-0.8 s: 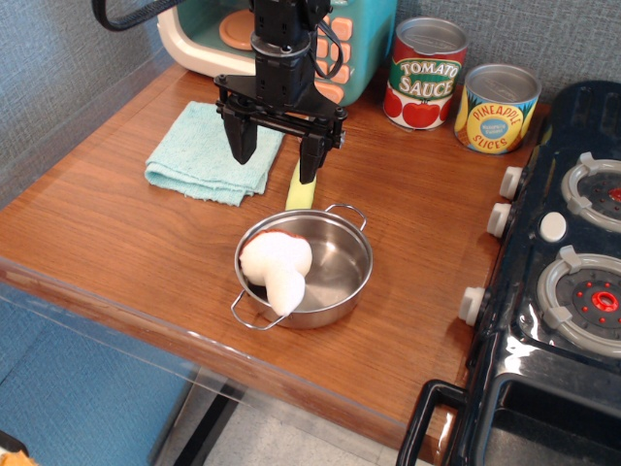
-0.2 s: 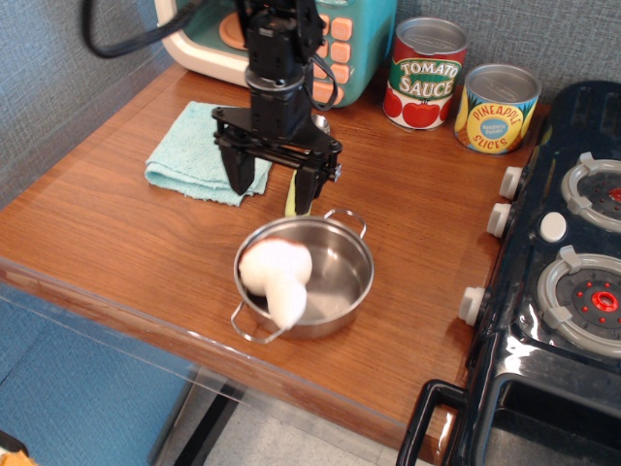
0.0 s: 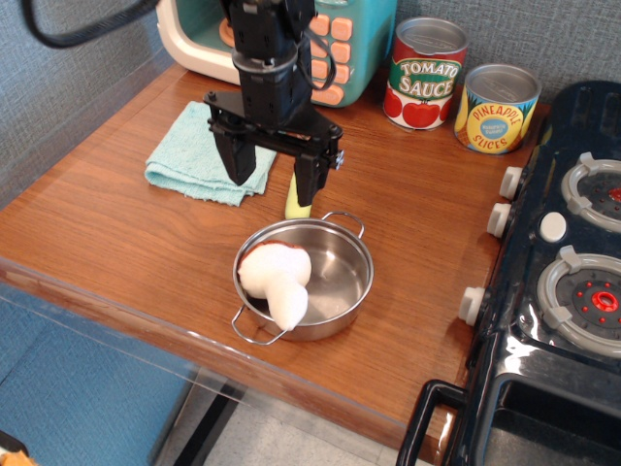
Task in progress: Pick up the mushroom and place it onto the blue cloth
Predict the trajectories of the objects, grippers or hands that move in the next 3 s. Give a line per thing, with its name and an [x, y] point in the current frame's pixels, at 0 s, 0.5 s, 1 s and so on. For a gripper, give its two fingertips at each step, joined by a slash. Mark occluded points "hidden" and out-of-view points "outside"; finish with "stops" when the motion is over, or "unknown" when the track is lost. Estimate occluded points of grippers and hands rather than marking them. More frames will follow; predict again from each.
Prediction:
white and brown toy mushroom: [277, 280] [277, 280] [273, 279] [277, 267] [258, 149] [255, 87] [254, 83]
black robot gripper: [240, 183]/[305, 205] [244, 215]/[309, 249] [243, 272]/[304, 307] [254, 272]/[302, 298] [240, 164]/[286, 178] [237, 105]/[281, 113] [231, 100]/[279, 108]

